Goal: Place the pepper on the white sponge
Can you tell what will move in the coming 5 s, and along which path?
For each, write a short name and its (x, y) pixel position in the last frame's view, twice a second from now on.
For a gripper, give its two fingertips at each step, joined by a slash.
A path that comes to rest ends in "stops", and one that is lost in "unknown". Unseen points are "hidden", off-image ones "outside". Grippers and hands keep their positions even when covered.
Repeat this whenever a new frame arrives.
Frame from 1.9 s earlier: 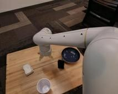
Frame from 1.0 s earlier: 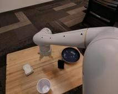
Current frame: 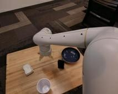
robot's right gripper: (42, 62)/(53, 60) (42, 62)/(53, 60) (42, 61)/(53, 60) (46, 58)/(57, 57) (49, 59)/(59, 54) (49, 59)/(55, 51) (49, 59)/(55, 51) (47, 55)/(52, 46) (46, 55)/(48, 47) (45, 57)/(45, 48) (43, 57)/(43, 49)

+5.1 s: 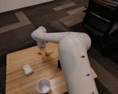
orange-red chili pepper: (44, 53) (44, 53) (44, 53) (41, 51) (39, 49) (33, 49) (24, 53) (25, 60) (26, 64) (26, 66) (27, 68)
robot's right gripper: (43, 57)/(43, 50) (43, 58)/(43, 50) (43, 56)/(43, 53) (40, 52)/(40, 52) (37, 51)/(37, 51) (32, 52)/(32, 51) (21, 57)/(21, 57) (22, 65)/(21, 64) (25, 66)/(25, 66) (25, 68)/(24, 67) (26, 70)/(25, 70)

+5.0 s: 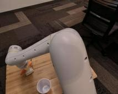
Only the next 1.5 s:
robot's right gripper: (26, 70)/(25, 70) (25, 71)/(24, 70) (26, 71)/(24, 70) (30, 73)/(20, 68)

